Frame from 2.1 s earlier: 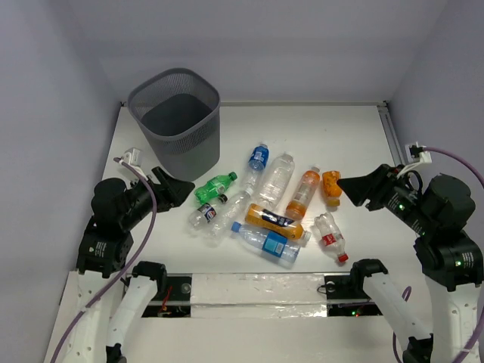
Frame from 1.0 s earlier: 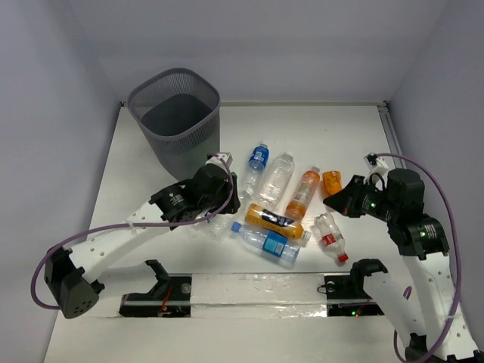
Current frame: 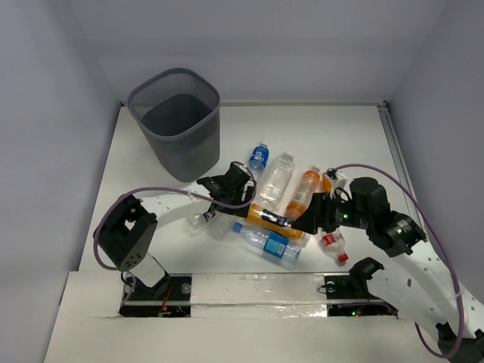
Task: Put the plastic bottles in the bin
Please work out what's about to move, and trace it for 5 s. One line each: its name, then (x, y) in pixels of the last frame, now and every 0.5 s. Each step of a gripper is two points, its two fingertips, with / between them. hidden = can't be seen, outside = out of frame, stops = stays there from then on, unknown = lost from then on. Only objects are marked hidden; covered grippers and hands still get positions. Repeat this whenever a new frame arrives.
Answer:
slim clear bottle with white cap: (229, 213) (230, 204) (220, 168) (174, 94) (154, 77) (164, 85) (172, 103) hidden hidden hidden hidden
water bottle with blue cap: (268, 242) (270, 244) (271, 244) (267, 247) (261, 253) (258, 254) (245, 232) (214, 160) (186, 100) (180, 117) (181, 135)
left gripper: (225, 211)/(244, 216) (222, 206)/(241, 211) (212, 165)/(229, 171) (166, 85)/(186, 92) (148, 79)/(166, 77) (157, 88)/(175, 85) (156, 104)/(175, 103) (149, 130)/(163, 135) (175, 180)/(179, 184) (186, 196)/(193, 200) (191, 202)/(205, 205)
right gripper: (291, 225)/(310, 232) (273, 242)/(289, 244) (259, 248)/(277, 240) (256, 255)/(271, 244) (253, 264)/(269, 252) (251, 262)/(268, 250) (238, 237)/(254, 233) (204, 162)/(222, 172) (176, 97)/(194, 110) (171, 84)/(192, 101) (201, 118)/(227, 135)

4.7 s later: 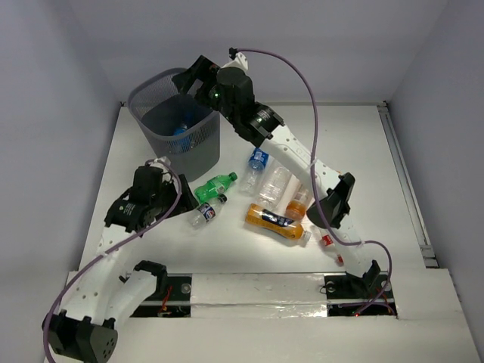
water bottle with blue cap: (182, 132) (181, 137) (179, 142) (179, 142) (179, 142) (179, 142) (179, 142) (179, 142) (179, 142) (179, 142) hidden
small bottle with black cap: (207, 212) (207, 212) (207, 212) (209, 212) (210, 212) (215, 207) (217, 149) (196, 87) (178, 90) (175, 119) hidden
orange bottle with navy label: (277, 223) (277, 223) (277, 223) (277, 223) (277, 223) (274, 230) (268, 236) (258, 218) (234, 164) (200, 94) hidden
left gripper: (188, 202)/(199, 205) (192, 202)/(208, 206) (194, 203)/(216, 207) (189, 212)/(218, 219) (190, 221)/(218, 229) (199, 221)/(221, 227) (206, 170)/(227, 172) (191, 108)/(211, 108) (157, 92)/(181, 96) (123, 92)/(154, 108) (144, 109)/(168, 121)
right gripper: (173, 79)/(198, 100) (219, 143)/(246, 157) (259, 199)/(289, 210) (263, 217)/(288, 221) (262, 228)/(285, 224) (262, 237)/(282, 229) (259, 243)/(277, 235) (252, 222)/(270, 223) (228, 164)/(247, 173) (191, 92)/(212, 104) (201, 79)/(219, 93)

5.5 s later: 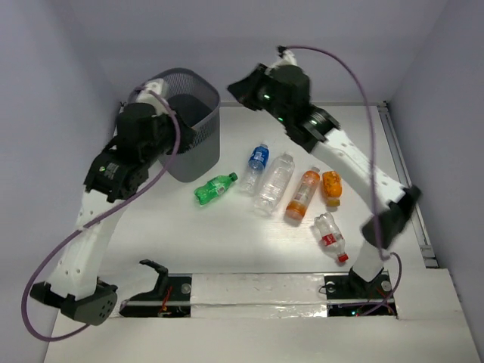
blue-label bottle with white cap: (255, 168) (255, 168) (255, 168) (254, 166) (251, 163) (250, 140) (175, 65) (179, 97) (192, 126) stops
tall orange bottle with pale label: (303, 194) (303, 194) (303, 194) (303, 194) (301, 192) (307, 179) (312, 163) (261, 112) (193, 92) (174, 108) (173, 111)
left gripper: (185, 131)/(196, 133) (239, 161)/(256, 160) (241, 159)/(267, 160) (238, 158)/(267, 159) (238, 159)/(264, 160) (240, 138)/(263, 138) (168, 73)/(188, 68) (144, 55)/(171, 70) (109, 46)/(153, 62) (175, 54)/(210, 77) (253, 154)/(279, 162)
right gripper: (228, 88)/(242, 101) (301, 156)/(317, 170) (301, 187)/(319, 194) (295, 187)/(315, 193) (293, 188)/(313, 194) (300, 177)/(319, 185) (305, 162)/(322, 173) (254, 112)/(272, 125) (189, 74)/(217, 93) (241, 90)/(261, 108) (316, 155)/(332, 173)

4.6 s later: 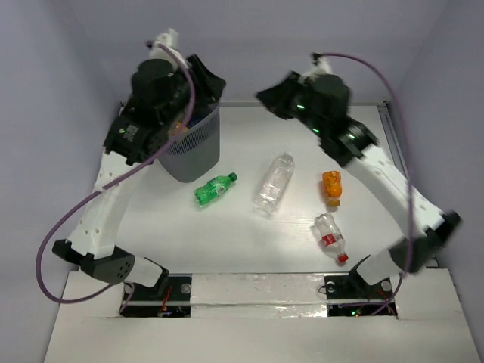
tall orange bottle with pale label: (173, 111) (173, 111) (173, 111) (173, 111) (173, 111) (173, 111) (170, 110) (169, 108) (168, 106) stops
large clear bottle: (275, 182) (275, 182) (275, 179) (274, 173) (242, 126) (181, 66) (171, 97) (189, 106) stops
short orange bottle: (331, 188) (331, 188) (331, 188) (331, 188) (331, 188) (330, 189) (330, 186) (278, 134) (169, 123) hidden (166, 134)
left gripper: (194, 57)/(225, 82) (267, 177)/(292, 181) (267, 178)/(294, 185) (266, 173)/(292, 179) (232, 117)/(258, 131) (171, 49)/(196, 67) (164, 90)/(184, 88) (135, 59)/(167, 84) (115, 60)/(159, 76) (205, 141)/(216, 143) (217, 178)/(238, 182)
right gripper: (256, 95)/(274, 112) (330, 169)/(346, 188) (324, 186)/(343, 202) (327, 184)/(343, 194) (325, 180)/(343, 188) (319, 178)/(341, 185) (320, 175)/(341, 182) (270, 122)/(290, 131) (175, 78)/(196, 95) (266, 110)/(286, 129) (298, 188)/(315, 203)

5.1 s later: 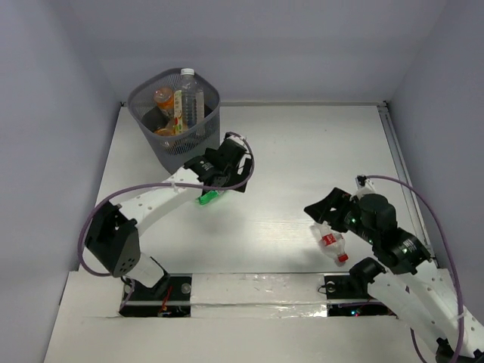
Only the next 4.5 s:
green bottle: (215, 188) (216, 189) (218, 191) (221, 193) (220, 119) (156, 81) (154, 111) (155, 120) (155, 121) hidden
cola bottle with red cap: (330, 236) (330, 236) (330, 236) (330, 236) (324, 237) (307, 211) (261, 142) (181, 87) (177, 123) (177, 123)
left gripper: (219, 187)/(244, 191) (210, 183)/(235, 189) (211, 190)/(235, 196) (209, 200)/(231, 204) (213, 126)/(233, 130) (158, 92)/(176, 90) (149, 60)/(172, 89) (111, 73)/(154, 88) (122, 77)/(166, 92) (125, 91)/(172, 105)
right gripper: (305, 209)/(321, 222) (307, 218)/(330, 228) (311, 218)/(335, 223) (308, 228)/(341, 226) (304, 227)/(330, 223) (291, 199)/(317, 199) (251, 123)/(277, 133) (180, 56)/(205, 77) (220, 92)/(242, 114) (281, 123)/(306, 152)

